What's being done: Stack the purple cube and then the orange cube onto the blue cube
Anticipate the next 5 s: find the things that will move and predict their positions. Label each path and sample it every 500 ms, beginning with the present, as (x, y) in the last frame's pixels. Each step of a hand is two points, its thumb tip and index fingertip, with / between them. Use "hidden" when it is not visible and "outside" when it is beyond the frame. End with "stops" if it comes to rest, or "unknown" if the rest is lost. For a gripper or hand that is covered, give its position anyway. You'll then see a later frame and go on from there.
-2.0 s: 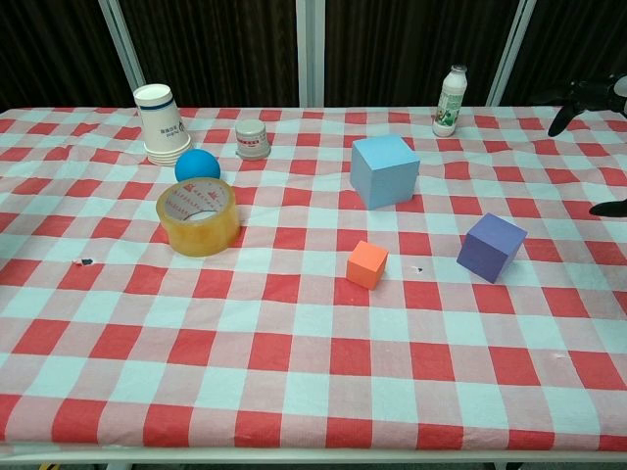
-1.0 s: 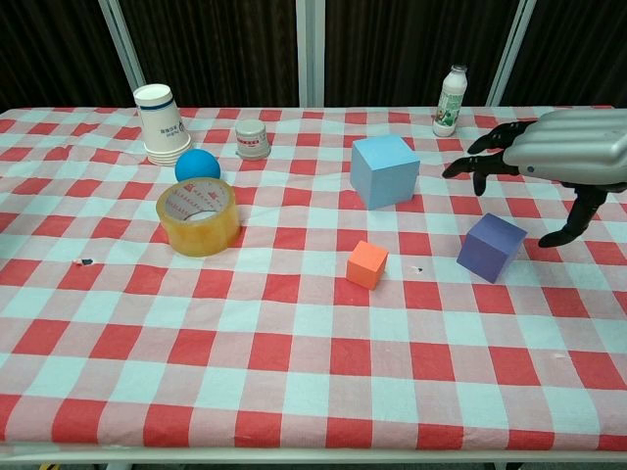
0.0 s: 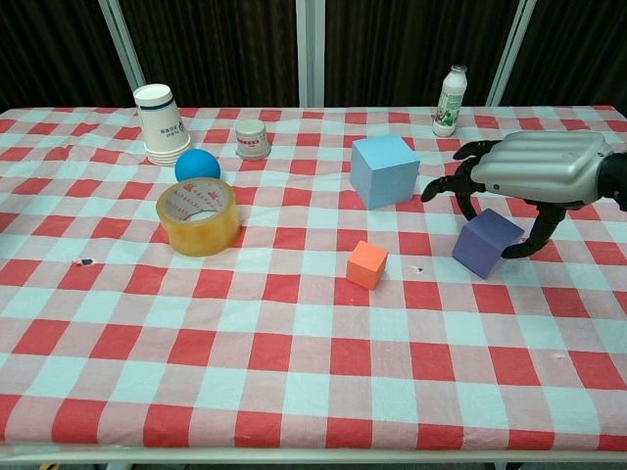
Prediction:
purple cube: (488, 243) (472, 155) (430, 118) (401, 126) (397, 130) (394, 132) (393, 133) (393, 134) hidden (393, 134) (393, 134)
five-fingered robot hand: (503, 255)/(473, 220) (484, 164)/(461, 128) (436, 125)/(420, 90) (400, 131)/(388, 99) (393, 135)/(385, 104) (388, 134)/(381, 103) (387, 128)/(375, 96) (368, 131)/(342, 95) (388, 193)/(347, 159) (411, 256)/(369, 226) (391, 271)/(353, 244)

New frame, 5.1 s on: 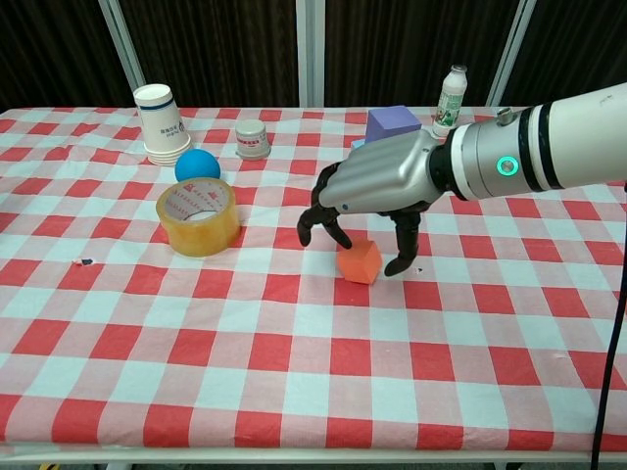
orange cube: (360, 261) (366, 264) (366, 264) (366, 264) (362, 259) (351, 224) (325, 116) (362, 55) (412, 68) (410, 86) (406, 95)
five-fingered robot hand: (386, 273)/(349, 247) (380, 265)/(345, 241) (383, 267)/(346, 245) (381, 269)/(345, 249) (377, 265)/(351, 245) (362, 230)/(342, 208) (334, 118)/(317, 95) (364, 54)/(348, 33) (412, 67)/(400, 46) (410, 85)/(399, 65) (406, 94)/(394, 75)

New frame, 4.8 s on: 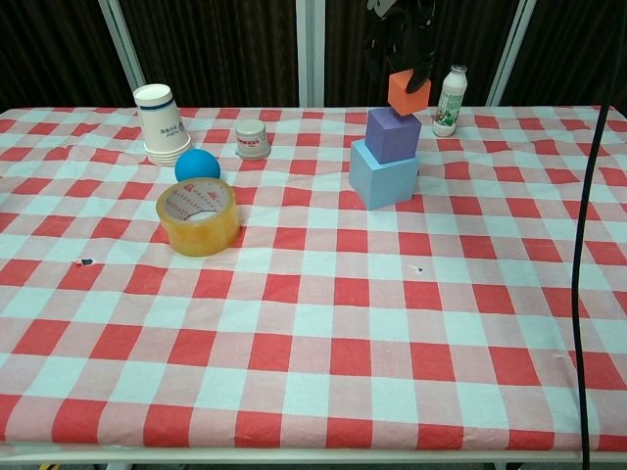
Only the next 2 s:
orange cube: (409, 92) (403, 99) (402, 102) stops
five-fingered robot hand: (409, 91)/(397, 72) (403, 98)/(391, 78) (403, 101)/(389, 79) (401, 83)/(387, 63) outside

